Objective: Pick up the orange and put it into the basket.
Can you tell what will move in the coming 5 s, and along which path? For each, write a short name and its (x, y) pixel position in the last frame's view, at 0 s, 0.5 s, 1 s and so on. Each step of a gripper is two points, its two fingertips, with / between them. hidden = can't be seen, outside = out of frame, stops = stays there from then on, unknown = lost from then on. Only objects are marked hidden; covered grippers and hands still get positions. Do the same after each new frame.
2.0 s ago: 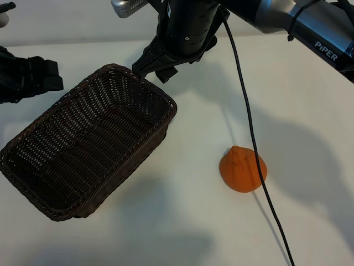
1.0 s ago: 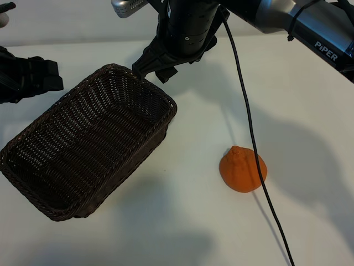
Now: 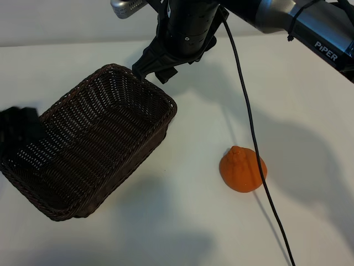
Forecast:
dark brown wicker basket: (88, 142) (88, 142) (89, 141) (96, 136) (103, 131) (103, 131) (101, 134) (100, 136) (101, 138) (113, 141) (124, 143)
robot's left gripper: (16, 143)/(44, 131) outside outside/(2, 183) outside/(19, 170) (11, 175)/(34, 154) (13, 178)/(36, 157) (21, 188)/(44, 168) (28, 181)/(41, 170) (32, 174)/(38, 169) (40, 171)/(46, 167) (48, 152)/(55, 149)
robot's right gripper: (161, 78)/(184, 62) (161, 78)/(184, 62) (161, 78)/(184, 62) (157, 81)/(180, 65) (157, 82)/(180, 65) (155, 83)/(177, 67) (155, 83)/(177, 67) (153, 84)/(175, 68) stops

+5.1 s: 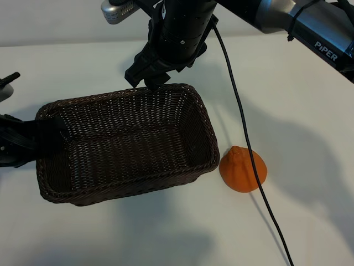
dark brown wicker basket: (127, 144) (126, 135) (122, 135) (118, 124) (125, 115) (137, 114) (138, 116) (140, 118) stops
robot's left gripper: (49, 152)/(56, 148) (48, 145)/(54, 142) (44, 141)/(50, 138) (43, 129)/(49, 126) (47, 121)/(52, 118) (69, 111)/(74, 109) (73, 112)/(78, 110) (74, 115)/(79, 113) (70, 119)/(90, 109) (47, 109)/(70, 101) (16, 82)/(43, 75)
robot's right gripper: (151, 86)/(173, 70) (151, 86)/(173, 70) (151, 86)/(173, 70) (151, 86)/(173, 70) (151, 86)/(173, 70) (151, 86)/(173, 70) (151, 86)/(173, 70) (151, 86)/(173, 70) (151, 86)/(173, 70) (151, 86)/(173, 70) (146, 88)/(167, 74)

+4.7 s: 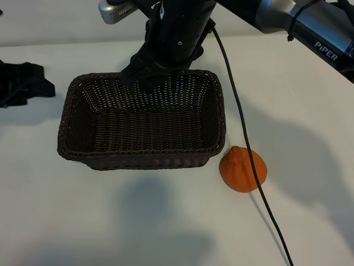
orange: (243, 169) (243, 169) (243, 169) (243, 169) (243, 169) (243, 169) (243, 169) (243, 167) (246, 165) (244, 159) (223, 134)
robot's left gripper: (27, 99)/(52, 92) (15, 77)/(41, 69) (21, 78)/(47, 71) (23, 77)/(49, 70) (23, 77)/(49, 70) (23, 77)/(49, 70) (23, 78)/(49, 71) (23, 79)/(49, 72) stops
robot's right gripper: (146, 88)/(169, 73) (158, 80)/(179, 64) (192, 15)/outside (251, 68)/(275, 49) (258, 140)/(274, 119) (249, 166)/(264, 146) (235, 177)/(249, 159) (223, 173)/(237, 157) (240, 158)/(242, 157) (248, 158)/(249, 156) (258, 126)/(259, 125)

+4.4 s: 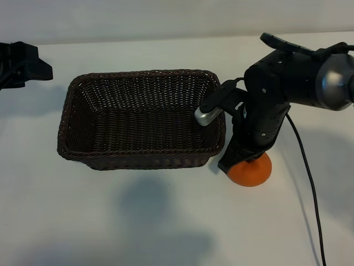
orange: (248, 163) (227, 139) (206, 115) (185, 91) (171, 107) (158, 124) (158, 126) (159, 129) (159, 133) stops
robot's right gripper: (247, 160)/(248, 158) (252, 134)/(254, 133) (258, 87)/(260, 86) (192, 76)/(193, 75) (156, 105)/(157, 103) (155, 117)/(157, 116) (155, 117)/(156, 116) (156, 122)/(158, 121) (150, 134)/(166, 117) (146, 125)/(165, 106) (154, 98)/(176, 79)

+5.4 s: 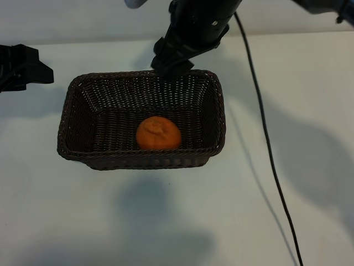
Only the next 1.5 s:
robot's right gripper: (168, 74)/(190, 53) (178, 54)/(201, 32) stops

